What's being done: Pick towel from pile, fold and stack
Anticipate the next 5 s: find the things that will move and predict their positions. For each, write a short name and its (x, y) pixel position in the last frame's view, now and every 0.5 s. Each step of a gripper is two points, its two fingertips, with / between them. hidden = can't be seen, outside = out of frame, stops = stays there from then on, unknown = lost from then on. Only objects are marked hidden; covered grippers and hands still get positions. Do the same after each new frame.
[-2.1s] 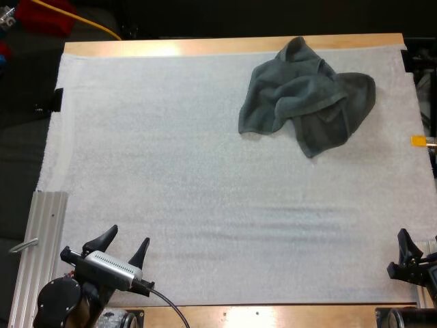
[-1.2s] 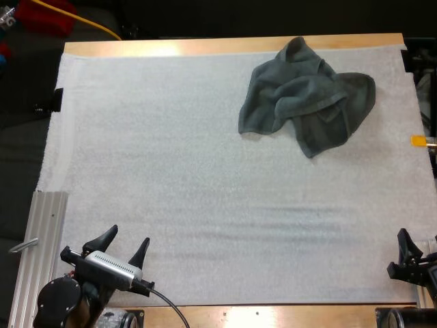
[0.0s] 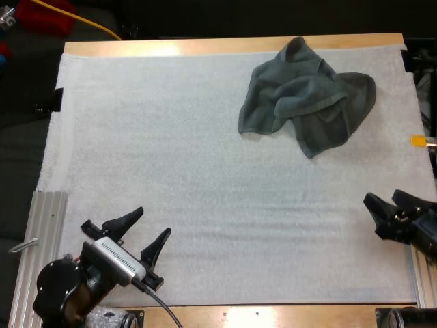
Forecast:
dark grey towel: (285, 96) (285, 96) (285, 96) (285, 96) (285, 96) (289, 93) (292, 90) (271, 122) (245, 163) (225, 194) (234, 190)
robot's left gripper: (142, 216)/(167, 234) (157, 197)/(180, 214) (160, 189)/(183, 205) (162, 190)/(184, 206) (165, 192)/(187, 209) (167, 193)/(188, 211) (167, 193)/(188, 211) (167, 193)/(188, 211) (167, 193)/(188, 211) (165, 203)/(187, 219) (173, 219)/(192, 236)
robot's right gripper: (367, 200)/(398, 190) (368, 158)/(397, 154) (326, 127)/(353, 128) (312, 110)/(333, 119) (312, 101)/(328, 115) (309, 85)/(322, 97) (316, 72)/(317, 72) (317, 64)/(318, 64) (242, 122)/(243, 122) (230, 168)/(231, 168) (270, 159)/(299, 145)

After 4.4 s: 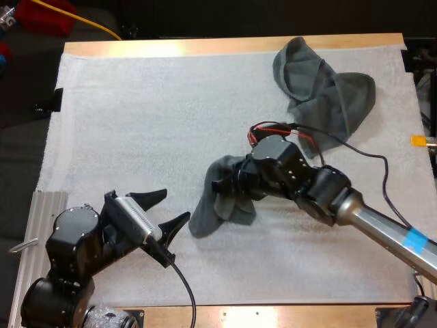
dark grey towel: (223, 195) (232, 191) (240, 186) (240, 186) (238, 186) (230, 185) (221, 184) (226, 186) (251, 192) (257, 189) (258, 189)
robot's left gripper: (167, 194)/(188, 212) (173, 219)/(192, 236) (173, 220)/(192, 237) (173, 220)/(192, 237) (173, 220)/(192, 237) (173, 220)/(192, 237) (173, 220)/(192, 237) (173, 220)/(192, 237) (174, 221)/(192, 237) (174, 221)/(192, 237) (171, 215)/(190, 230)
robot's right gripper: (225, 165)/(226, 165) (265, 158)/(289, 146) (285, 175)/(317, 159) (276, 191)/(306, 178) (249, 187)/(277, 183) (257, 171)/(258, 170) (227, 102)/(228, 101) (227, 179)/(228, 178) (299, 179)/(301, 178) (292, 189)/(322, 172) (301, 202)/(334, 188)

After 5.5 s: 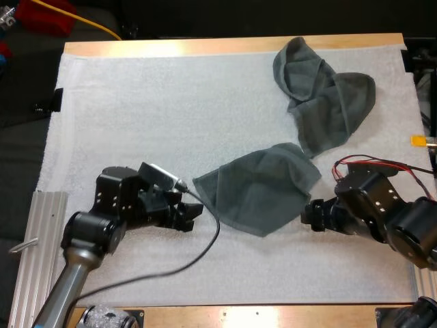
dark grey towel: (258, 189) (258, 189) (258, 189) (258, 189) (258, 189) (252, 186) (235, 185) (220, 188) stops
robot's left gripper: (184, 197)/(204, 203) (192, 187)/(211, 187) (191, 179)/(211, 177) (195, 175)/(215, 172) (204, 183)/(221, 179) (203, 184)/(204, 184) (156, 172)/(156, 172) (140, 179)/(140, 179) (148, 179)/(148, 179) (137, 180)/(161, 178) (143, 187)/(167, 184)
robot's right gripper: (309, 211)/(343, 199) (311, 212)/(345, 199) (309, 213)/(343, 201) (310, 214)/(344, 202) (310, 214)/(344, 202) (310, 214)/(344, 202) (307, 213)/(340, 200) (283, 234)/(310, 223) (262, 223)/(285, 217) (252, 220)/(274, 217) (240, 220)/(260, 219)

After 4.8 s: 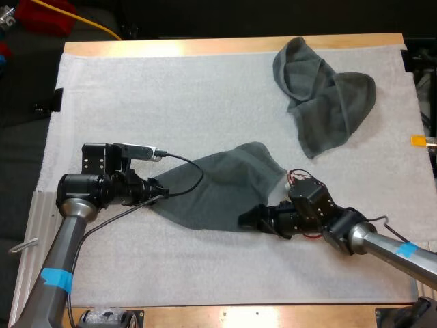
dark grey towel: (220, 188) (220, 188) (218, 191) (218, 192) (218, 192) (218, 193) (224, 198) (229, 203) (234, 208) stops
robot's left gripper: (139, 185)/(163, 183) (144, 187)/(167, 184) (144, 187)/(167, 184) (145, 187)/(168, 184) (148, 187)/(171, 185) (148, 190)/(171, 188) (148, 193)/(171, 190) (149, 197)/(171, 194) (152, 220)/(175, 215) (163, 225)/(182, 219) (176, 225)/(178, 224)
robot's right gripper: (244, 221)/(265, 219) (236, 217)/(254, 216) (223, 215)/(229, 211) (226, 216)/(238, 216) (225, 234)/(241, 232) (226, 239)/(240, 236) (234, 232)/(235, 232) (260, 245)/(261, 245) (272, 247)/(273, 247) stops

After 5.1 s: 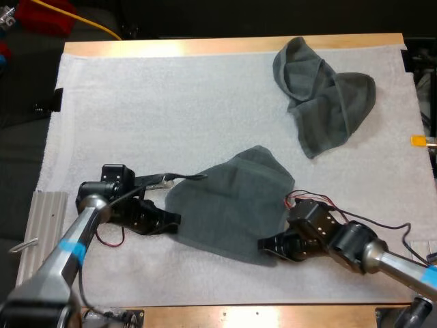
dark grey towel: (234, 208) (234, 216) (235, 238) (239, 257) (241, 250) (242, 233) (242, 224) (241, 217) stops
robot's left gripper: (176, 224)/(176, 224) (181, 225)/(182, 225) (178, 230)/(178, 230) (176, 253)/(177, 254) (190, 231)/(191, 231) (206, 206)/(207, 206) (198, 188)/(199, 188) (192, 180)/(198, 176) (185, 177)/(202, 161) (174, 159)/(193, 152) (156, 155)/(180, 154)
robot's right gripper: (271, 245)/(272, 245) (276, 231)/(277, 231) (292, 233)/(293, 233) (305, 257)/(306, 257) (296, 243)/(296, 243) (285, 207)/(286, 207) (283, 182)/(283, 182) (278, 165)/(278, 165) (279, 138)/(284, 143) (271, 152)/(292, 151) (277, 185)/(291, 180)

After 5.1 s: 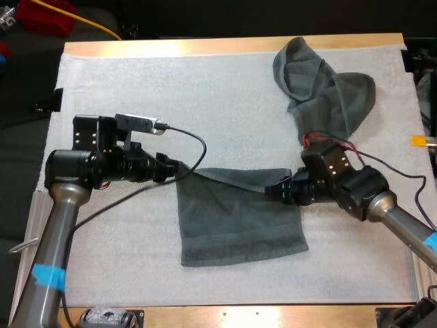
dark grey towel: (241, 215) (241, 215) (241, 215) (241, 214) (241, 213) (240, 210) (240, 208) stops
robot's left gripper: (155, 159)/(178, 158) (150, 175)/(175, 176) stops
robot's right gripper: (276, 189)/(286, 185) (284, 194)/(284, 194) (280, 197)/(280, 197) (276, 199)/(276, 198) (275, 188)/(275, 188) (273, 148)/(281, 147) (264, 143)/(291, 136) (238, 169)/(243, 166) (238, 176)/(239, 176) (232, 164)/(232, 163) (239, 139)/(258, 131)

